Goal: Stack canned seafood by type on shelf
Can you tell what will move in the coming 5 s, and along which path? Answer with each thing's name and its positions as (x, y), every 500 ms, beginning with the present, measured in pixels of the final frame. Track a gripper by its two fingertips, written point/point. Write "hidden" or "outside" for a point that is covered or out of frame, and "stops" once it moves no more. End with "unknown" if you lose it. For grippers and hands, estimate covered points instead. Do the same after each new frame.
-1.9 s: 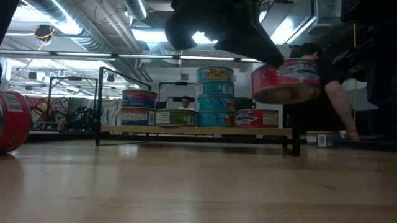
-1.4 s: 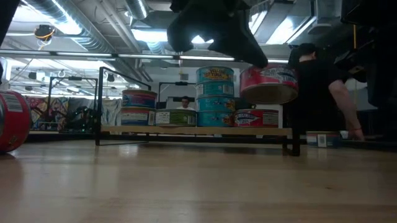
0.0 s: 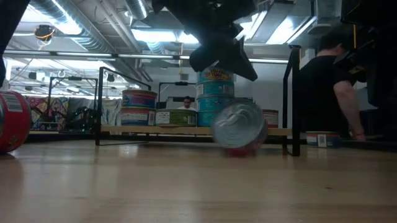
red albacore tuna can: (240, 126) (217, 150) (217, 150) (217, 150) (217, 150) (221, 150) (215, 148) (226, 139) (234, 133) (241, 130) (246, 129)
robot's left gripper: (254, 78)/(254, 78) (259, 70)/(260, 71) (242, 75)/(241, 75) (199, 105)/(182, 112) (191, 131)/(176, 142) (192, 138)/(184, 144) (203, 139)/(203, 140) (223, 124)/(223, 125) (241, 106)/(241, 106) (243, 106)/(243, 106) (250, 99)/(250, 99)
robot's right gripper: outside/(378, 100) outside/(378, 100) (386, 91)/(365, 96) (349, 61)/(321, 74) (325, 57)/(289, 53) (295, 90)/(265, 78) (297, 94)/(265, 81) (288, 94)/(261, 80) (283, 117)/(258, 97) (271, 132)/(252, 108) (268, 128)/(253, 110)

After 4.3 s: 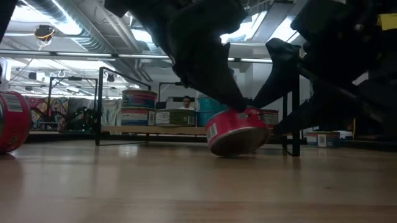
red albacore tuna can: (238, 131) (246, 129) (246, 128) (244, 125) (245, 115) (252, 102) (259, 89) (257, 77) (254, 71) (256, 84) (255, 92)
robot's left gripper: (242, 107)/(242, 107) (250, 99)/(250, 99) (249, 99)/(252, 97) (247, 96)/(250, 97) (235, 106)/(231, 113) (233, 107)/(231, 112) (249, 80)/(246, 84) (257, 54)/(254, 61) (248, 65)/(246, 73) (251, 77)/(251, 85) (252, 89)/(251, 98)
robot's right gripper: (273, 127)/(252, 105) (269, 129)/(251, 106) (267, 125)/(257, 115) (265, 118)/(256, 112) (260, 108)/(252, 105) (261, 107)/(250, 103) (297, 91)/(276, 90) (355, 37)/(317, 51) (361, 20)/(323, 37) (359, 20)/(322, 37) (356, 22)/(320, 38)

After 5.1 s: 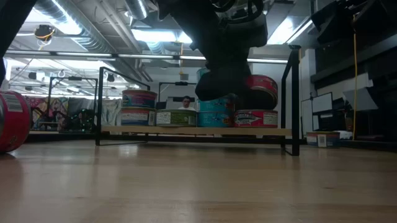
red albacore tuna can: (255, 93) (257, 99) (258, 101) stops
robot's left gripper: (252, 90)/(251, 100) (254, 94)/(250, 108) (254, 92)/(252, 107) (257, 87)/(257, 101) (268, 74)/(268, 89) (252, 17)/(256, 26) (196, 16)/(198, 19) (191, 20)/(192, 23) stops
robot's right gripper: (356, 22)/(320, 38) (356, 22)/(320, 38) (356, 22)/(320, 38) (356, 22)/(320, 38) (346, 10)/(317, 28) (307, 25)/(304, 37) (311, 65)/(312, 71) (316, 98)/(319, 96) (328, 124)/(327, 120) (324, 132)/(324, 127) (327, 136)/(327, 133)

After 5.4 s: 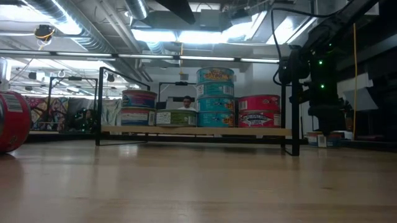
blue seafood can with gold lid: (324, 139) (332, 139) (342, 134) (341, 133) stops
robot's right gripper: (329, 135)/(329, 135) (335, 136)/(335, 136) (335, 140)/(335, 140) (344, 138)/(344, 138) (340, 118)/(340, 118) (311, 88)/(312, 88) (321, 100)/(328, 99) (331, 116)/(339, 115) (333, 122)/(341, 121) (336, 126)/(342, 125) (337, 126)/(343, 125)

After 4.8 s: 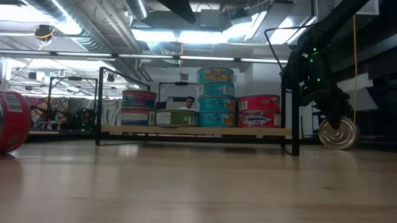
blue seafood can with gold lid: (339, 133) (329, 114) (298, 72) (259, 25) (239, 14) (237, 14) stops
robot's left gripper: (191, 20)/(194, 23) (191, 20)/(194, 22) (192, 19)/(193, 23) outside/(194, 12) outside outside outside outside outside stops
robot's right gripper: (337, 126)/(342, 125) (328, 111)/(333, 111) (294, 64)/(301, 68) (260, 16)/(265, 28) outside/(244, 5) outside outside outside stops

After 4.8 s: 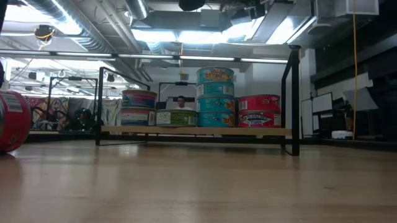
blue seafood can with gold lid: (236, 14) (236, 15) (236, 14) (235, 13) (233, 12) (231, 13) (224, 24) (217, 30) (214, 24) stops
robot's left gripper: outside outside/(218, 1) outside outside outside outside (192, 12)/(190, 25) (165, 43)/(168, 51) (162, 53)/(169, 50) (159, 34)/(167, 28) (175, 35)/(183, 29)
robot's right gripper: outside outside outside outside outside outside (222, 9)/(224, 24) (212, 16)/(210, 31) (211, 11)/(207, 25) (211, 14)/(206, 28) (211, 14)/(207, 27)

